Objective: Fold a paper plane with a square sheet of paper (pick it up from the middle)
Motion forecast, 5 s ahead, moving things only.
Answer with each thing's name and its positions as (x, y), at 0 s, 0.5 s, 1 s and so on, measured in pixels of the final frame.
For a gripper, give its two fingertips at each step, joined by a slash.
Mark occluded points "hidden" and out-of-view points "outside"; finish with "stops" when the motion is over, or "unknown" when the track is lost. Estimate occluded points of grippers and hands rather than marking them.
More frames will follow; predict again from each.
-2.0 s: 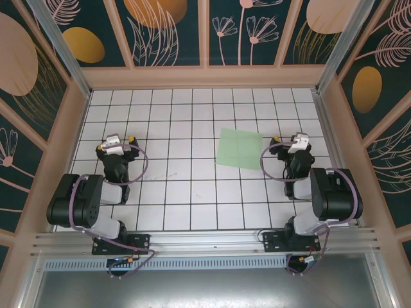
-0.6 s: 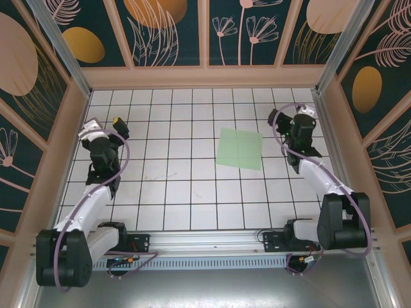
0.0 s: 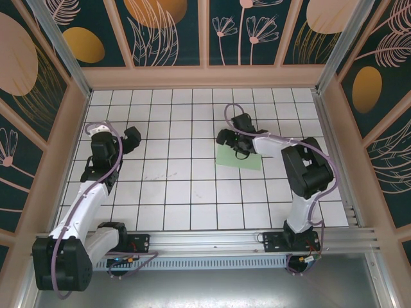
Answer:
light green paper sheet: (239, 150) (226, 160) (226, 162) (226, 163) (226, 162) (222, 160) (214, 155) (205, 148) (199, 144) (198, 146) (199, 152)
robot's left gripper: (114, 141)/(133, 130) (116, 142)/(135, 132) (118, 143)/(137, 133) (120, 145)/(139, 135) (121, 145)/(139, 135) (122, 146)/(141, 136) (138, 146)/(153, 137) (163, 157)/(172, 147) (185, 154)/(188, 149) (187, 145)/(188, 143) (189, 148)/(189, 148)
robot's right gripper: (221, 140)/(238, 146) (204, 159)/(222, 162) (217, 159)/(239, 162) (218, 162)/(239, 163) (222, 162)/(238, 163) (225, 160)/(230, 161) (214, 141)/(217, 142) (209, 144)/(212, 146) (205, 141)/(207, 144) (205, 141)/(206, 144) (202, 151)/(209, 158)

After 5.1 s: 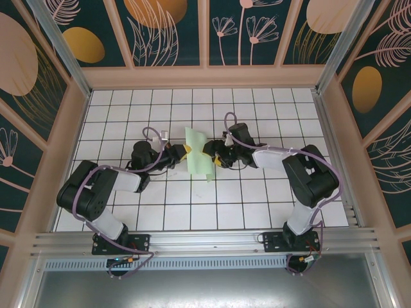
light green paper sheet: (200, 153) (205, 155) (210, 160) stops
robot's left gripper: (190, 150)/(190, 149) (203, 150)/(203, 150) (206, 157)/(206, 157) (205, 159)/(205, 159) (202, 159)/(206, 157) (184, 145)/(194, 140) (167, 148)/(185, 140) (172, 148)/(190, 143) (182, 152)/(195, 148) (196, 155)/(200, 153) (207, 155)/(207, 155)
robot's right gripper: (203, 152)/(212, 160) (221, 146)/(231, 155) (220, 156)/(230, 164) (214, 157)/(223, 162) (218, 161)/(224, 164) (218, 162)/(224, 165) stops

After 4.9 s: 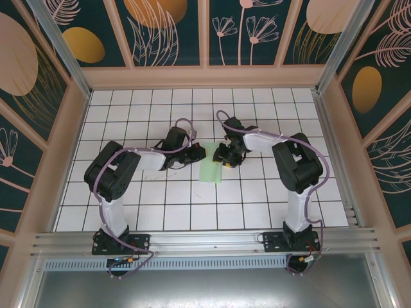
robot's right gripper: (217, 165)/(225, 167) (217, 165)/(225, 167) (217, 165)/(225, 168) (217, 165)/(225, 168) (216, 160)/(226, 164) (217, 151)/(217, 151) (213, 162)/(213, 162) (214, 162)/(214, 162) (229, 162)/(229, 162) (215, 157)/(216, 157) (229, 157)/(230, 157)

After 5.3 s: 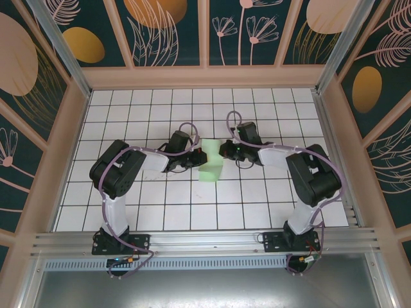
robot's right gripper: (220, 151)/(220, 151) (219, 152)/(219, 152) (222, 144)/(222, 144) (219, 145)/(220, 145) (228, 140)/(228, 140) (218, 158)/(218, 158) (219, 167)/(219, 167) (218, 164)/(219, 164) (216, 172)/(216, 172) (224, 177)/(224, 177) (214, 174)/(214, 174)

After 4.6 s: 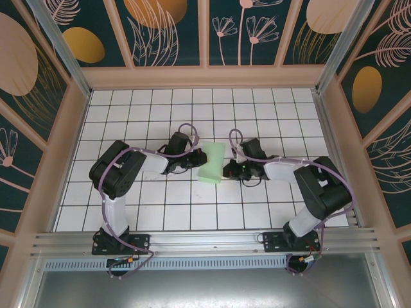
light green paper sheet: (211, 162) (211, 162) (210, 163) (206, 164) stops
robot's left gripper: (205, 161)/(206, 161) (205, 161)/(206, 161) (205, 161)/(206, 161) (200, 160)/(200, 160) (197, 158)/(197, 159) (198, 160)/(198, 160) (206, 167)/(207, 166) (212, 170)/(212, 170) stops
robot's right gripper: (223, 174)/(223, 174) (214, 175)/(214, 175) (221, 187)/(221, 187) (215, 159)/(215, 159) (212, 148)/(212, 148) (215, 152)/(215, 152) (213, 161)/(213, 161) (211, 163)/(212, 163) (211, 163)/(211, 163) (217, 151)/(217, 151) (217, 150)/(217, 150)

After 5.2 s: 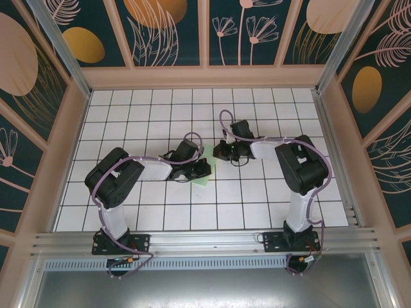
robot's left gripper: (210, 172)/(211, 172) (214, 164)/(215, 164) (212, 170)/(212, 170) (212, 175)/(212, 174) (210, 182)/(211, 182) (205, 181)/(207, 181) (177, 163)/(193, 157) (177, 166)/(195, 159) (179, 173)/(195, 165) (156, 169)/(169, 156) (150, 171)/(162, 156)
robot's right gripper: (213, 155)/(214, 155) (213, 156)/(213, 156) (213, 156)/(213, 156) (213, 156)/(214, 156) (213, 156)/(214, 156) (214, 155)/(214, 155) (211, 144)/(218, 146) (211, 144)/(217, 146) (204, 143)/(210, 144) (189, 163)/(203, 160) (187, 175)/(202, 171)

